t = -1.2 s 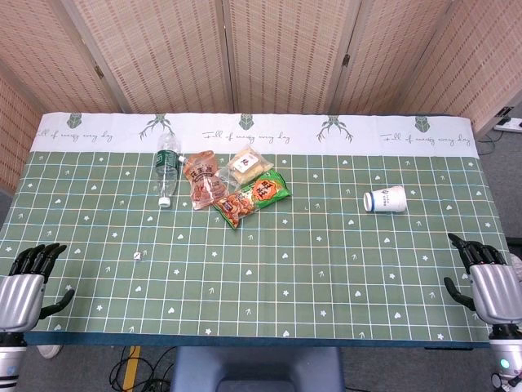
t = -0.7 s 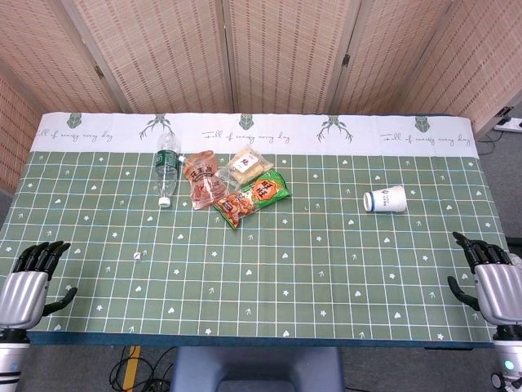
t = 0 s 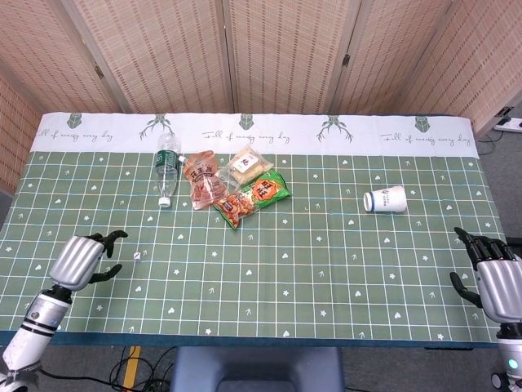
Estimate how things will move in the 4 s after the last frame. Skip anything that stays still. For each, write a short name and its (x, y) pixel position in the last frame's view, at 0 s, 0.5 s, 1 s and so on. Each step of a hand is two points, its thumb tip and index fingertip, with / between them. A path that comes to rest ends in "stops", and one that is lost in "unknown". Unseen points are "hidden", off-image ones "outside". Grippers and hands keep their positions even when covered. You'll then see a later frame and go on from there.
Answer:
small white die: (137, 256) (137, 256) (137, 256) (138, 255) (146, 253) (170, 236) (198, 213) (184, 214) (170, 219)
left robot hand: (121, 265)/(127, 235) (139, 265)/(143, 245) (140, 262)/(141, 249) (138, 259)/(138, 249) (145, 257)/(146, 247) (167, 243)/(169, 224) (189, 230)/(189, 190) (170, 240)/(166, 186) (121, 254)/(112, 200)
right robot hand: (452, 273)/(455, 229) (452, 274)/(455, 229) (455, 274)/(459, 230) (458, 274)/(463, 230) (459, 274)/(465, 229) (462, 275)/(468, 231) (465, 276)/(472, 232) (465, 276)/(471, 232) (462, 276)/(468, 232)

